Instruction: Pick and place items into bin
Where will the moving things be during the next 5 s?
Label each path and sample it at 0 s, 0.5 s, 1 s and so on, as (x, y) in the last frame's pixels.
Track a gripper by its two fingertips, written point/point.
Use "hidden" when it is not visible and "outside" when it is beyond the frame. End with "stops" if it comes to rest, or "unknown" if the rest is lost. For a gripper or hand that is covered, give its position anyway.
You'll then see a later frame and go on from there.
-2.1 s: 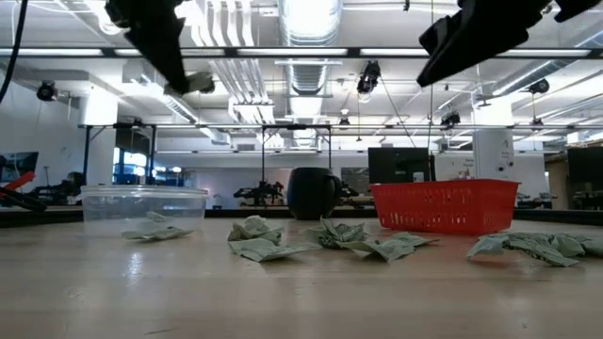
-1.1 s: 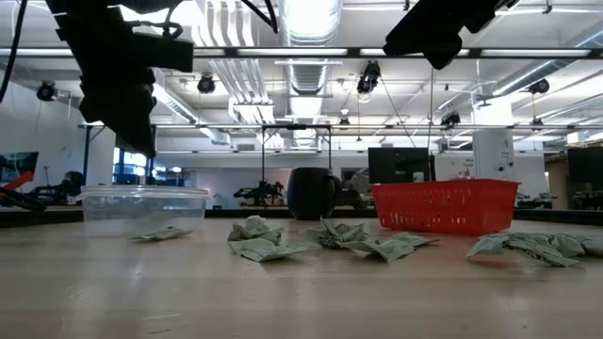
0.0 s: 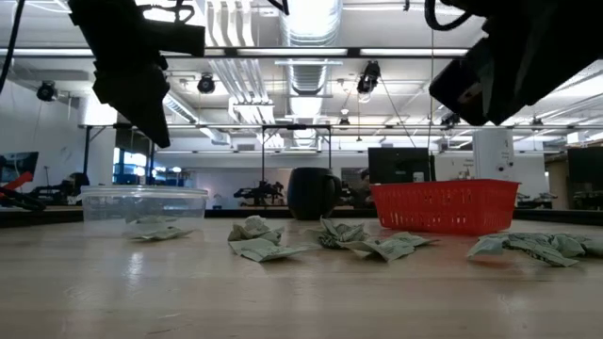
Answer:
crumpled banknote: (519, 250) (519, 250) (518, 252) (508, 225) (493, 185) (464, 109) (446, 99) (444, 142) (442, 184) (441, 218) (441, 218)
robot's left gripper: (165, 135)/(167, 143) (165, 136)/(167, 143) (166, 136)/(167, 143) (167, 135)/(169, 142) (168, 135)/(170, 142) (173, 135)/(175, 142) (183, 134)/(186, 139) (191, 123)/(195, 126) (195, 120)/(200, 123) (228, 117)/(223, 120) (252, 146)/(248, 146)
robot's right gripper: (516, 106)/(492, 122) (543, 202)/(501, 217) (533, 250)/(492, 257) (520, 252)/(504, 255) (492, 179)/(492, 179) (450, 107)/(450, 107) (436, 98)/(436, 98) (440, 156)/(440, 156) (441, 156)/(440, 154) (436, 123)/(434, 123) (458, 94)/(455, 98)

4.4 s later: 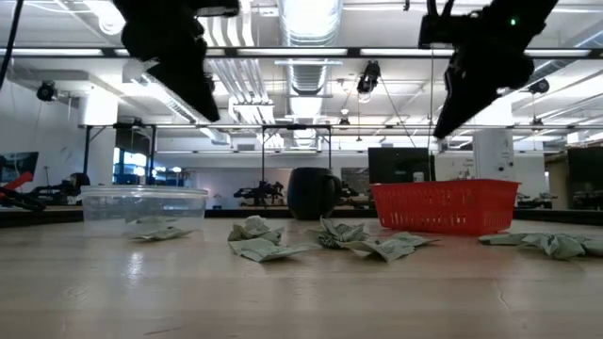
robot's left gripper: (218, 114)/(218, 117) (246, 144)/(240, 144) (257, 167)/(255, 163) (253, 207)/(251, 203) (262, 205)/(260, 201) (258, 218)/(255, 213) (255, 220)/(253, 216) (256, 220)/(255, 219) (267, 202)/(266, 201) (262, 196)/(266, 191) (257, 205)/(266, 201)
robot's right gripper: (436, 136)/(435, 134) (452, 95)/(450, 99) (472, 99)/(467, 104) (466, 99)/(463, 103) (465, 99)/(462, 103) (465, 99)/(462, 103) (462, 100)/(459, 103) (458, 100)/(456, 103) (458, 100)/(456, 103) (460, 102)/(457, 105) (464, 112)/(461, 115)

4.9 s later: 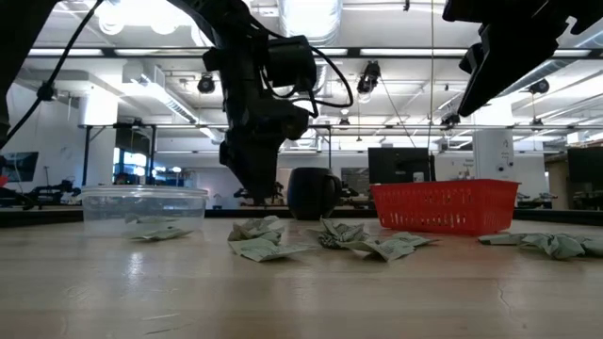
crumpled banknote: (261, 226) (264, 221) (267, 217) (270, 212) (292, 153) (256, 115) (191, 138) (155, 160) (140, 219) stops
robot's left gripper: (258, 201)/(267, 195) (249, 227)/(258, 225) (251, 226)/(256, 227) (263, 215)/(263, 215) (283, 158)/(283, 157) (247, 121)/(247, 121) (183, 144)/(183, 144) (147, 164)/(147, 164) (139, 171)/(137, 171) (139, 169)/(136, 168) (154, 167)/(153, 166)
robot's right gripper: (464, 112)/(461, 114) (465, 112)/(462, 114) (462, 109)/(459, 112) (462, 109)/(459, 112) (459, 107)/(456, 110) (458, 107)/(455, 110) (453, 104)/(451, 107) (449, 100)/(447, 104) (449, 92)/(446, 97) (523, 71)/(512, 80) (578, 133)/(538, 146)

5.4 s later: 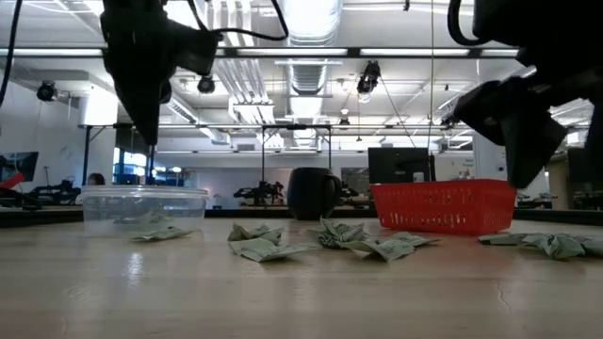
crumpled banknote: (557, 246) (560, 246) (555, 238) (538, 200) (505, 121) (466, 131) (458, 162) (458, 198) (458, 219) stops
robot's left gripper: (153, 141)/(153, 136) (157, 110)/(159, 101) (162, 110)/(164, 101) (163, 110)/(165, 102) (163, 111)/(165, 102) (172, 108)/(175, 99) (177, 106)/(180, 96) (166, 96)/(166, 83) (103, 28)/outside outside outside
robot's right gripper: (587, 176)/(519, 187) (595, 250)/(525, 241) (583, 255)/(540, 248) (544, 212)/(541, 212) (490, 111)/(489, 112) (463, 132)/(463, 132) (448, 156)/(447, 155) (460, 158)/(455, 156) (473, 154)/(466, 152) (472, 152)/(465, 151) (463, 128)/(453, 129)

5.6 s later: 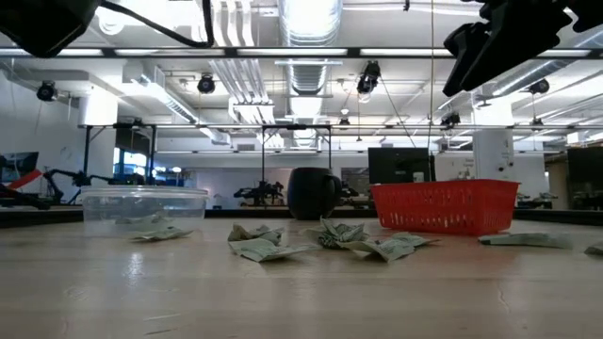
robot's right gripper: (462, 88)/(446, 93) (471, 83)/(454, 90) (479, 79)/(461, 86) (477, 78)/(462, 85) (481, 89)/(466, 95) (484, 99)/(470, 103) (486, 105)/(473, 108) stops

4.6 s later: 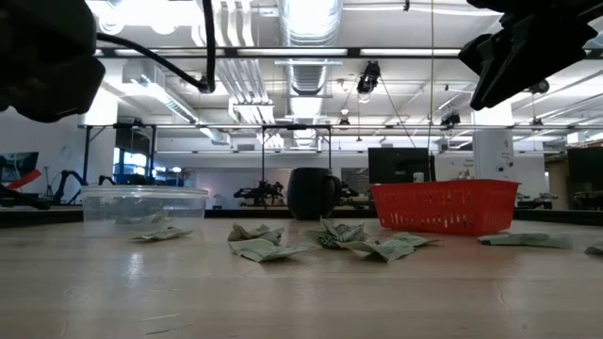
creased banknote: hidden (13, 212) (121, 160) (221, 124) (202, 130) (165, 150) (146, 190) (149, 224) stops
robot's left gripper: outside outside (148, 144)/(148, 144) (238, 128)/(238, 128) (194, 128)/(195, 128) (154, 158)/(154, 158) (139, 162)/(144, 165) (143, 154)/(149, 160) (176, 104)/(175, 104) (185, 81)/(183, 82) (192, 91)/(192, 91)
robot's right gripper: (483, 106)/(475, 108) (483, 106)/(476, 107) (477, 99)/(470, 101) (476, 97)/(470, 100) (472, 92)/(466, 95) (469, 88)/(464, 92) (468, 89)/(463, 92) (468, 88)/(464, 92) (450, 34)/(444, 45) (534, 104)/(520, 117) outside/(590, 181)

